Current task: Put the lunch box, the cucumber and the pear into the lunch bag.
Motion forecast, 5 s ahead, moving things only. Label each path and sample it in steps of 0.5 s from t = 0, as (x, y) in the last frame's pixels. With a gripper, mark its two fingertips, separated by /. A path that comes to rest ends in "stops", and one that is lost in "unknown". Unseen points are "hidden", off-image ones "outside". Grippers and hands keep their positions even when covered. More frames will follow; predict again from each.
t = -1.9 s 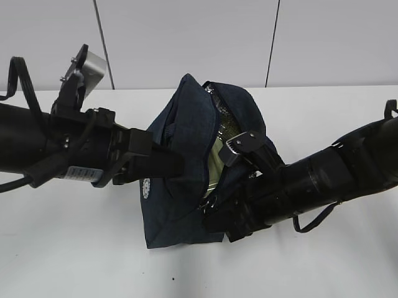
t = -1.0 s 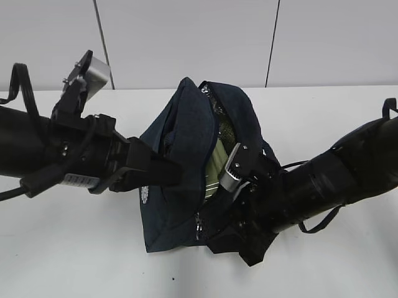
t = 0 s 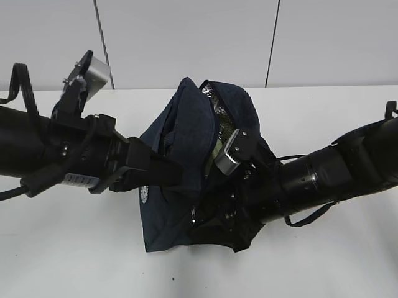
navy lunch bag: (198, 166) (198, 165) (199, 165) (198, 166) (194, 169) (189, 169) (184, 163) stops
robot's left gripper: (179, 176)/(179, 176) (180, 171)/(180, 171) (181, 171)/(181, 171) (179, 177)/(179, 177) (171, 190)/(171, 190) (158, 171)/(158, 171) (154, 156)/(154, 156) (161, 165)/(161, 165) (164, 163)/(164, 163) (165, 159)/(165, 159) (165, 159)/(165, 159)
robot's right gripper: (193, 232)/(204, 208) (198, 222)/(207, 205) (205, 222)/(209, 214) (208, 225)/(212, 215) (208, 237)/(214, 219) (200, 240)/(208, 213) (181, 236)/(193, 208) (174, 242)/(190, 216) (185, 223)/(190, 215) (174, 231)/(183, 216) (175, 234)/(182, 221)

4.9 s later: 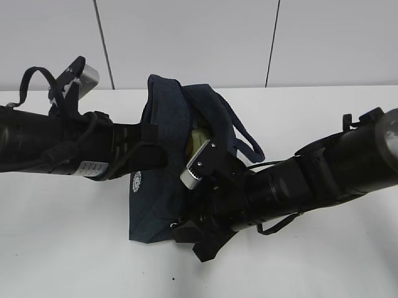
navy lunch bag: (181, 161) (181, 162) (181, 162) (181, 163) (181, 160) (179, 158) (178, 156) (178, 155) (178, 155) (177, 157) (175, 171)
robot's left gripper: (165, 159)/(165, 159) (165, 159)/(165, 159) (165, 159)/(165, 159) (165, 167)/(165, 167) (151, 159)/(155, 159) (148, 167)/(164, 167) (150, 177)/(168, 179) (152, 175)/(162, 176) (156, 175)/(156, 175) (153, 189)/(153, 189) (155, 207)/(155, 208)
robot's right gripper: (174, 234)/(183, 219) (178, 229)/(179, 229) (183, 245)/(183, 245) (189, 236)/(189, 235) (188, 216)/(188, 216) (186, 198)/(186, 197) (183, 169)/(183, 169) (178, 139)/(178, 138) (183, 124)/(184, 124) (177, 112)/(177, 112) (180, 86)/(180, 86)

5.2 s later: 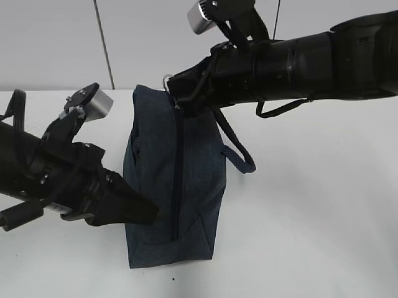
robot's left gripper: (153, 216)/(153, 217) (151, 224)/(152, 224) (151, 229)/(151, 229) (151, 231)/(151, 231) (150, 233)/(150, 234) (146, 219)/(158, 225) (129, 139)/(145, 127) (156, 104)/(172, 89) (173, 102)/(191, 96) (178, 107)/(179, 107) (173, 102)/(174, 102)
robot's right gripper: (177, 85)/(177, 85) (182, 72)/(182, 71) (184, 70)/(185, 70) (187, 77)/(187, 78) (189, 76)/(190, 76) (191, 75)/(192, 75) (192, 74)/(192, 74) (192, 74)/(192, 74) (192, 72)/(192, 72) (192, 71)/(192, 71) (197, 76)/(197, 76)

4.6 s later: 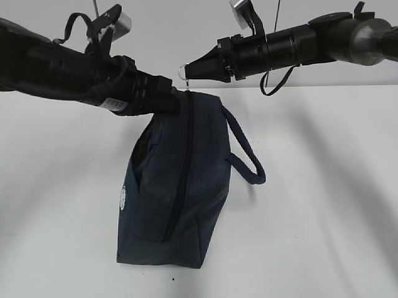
navy lunch bag: (174, 178) (174, 174) (174, 170) (172, 168) (170, 167) stops
robot's left gripper: (177, 108)/(179, 108) (173, 102)/(175, 102) (176, 103)/(177, 103) (173, 88)/(175, 88) (175, 87)/(177, 87) (168, 92)/(185, 90) (148, 70)/(169, 65) (79, 36)/(102, 34) (33, 60)/(58, 58) outside/(16, 69) outside
robot's right gripper: (192, 71)/(192, 71) (197, 77)/(197, 77) (201, 84)/(201, 84) (203, 91)/(203, 91) (202, 86)/(204, 87) (216, 84)/(227, 83) (252, 76)/(267, 74) (263, 44)/(279, 44) outside outside outside

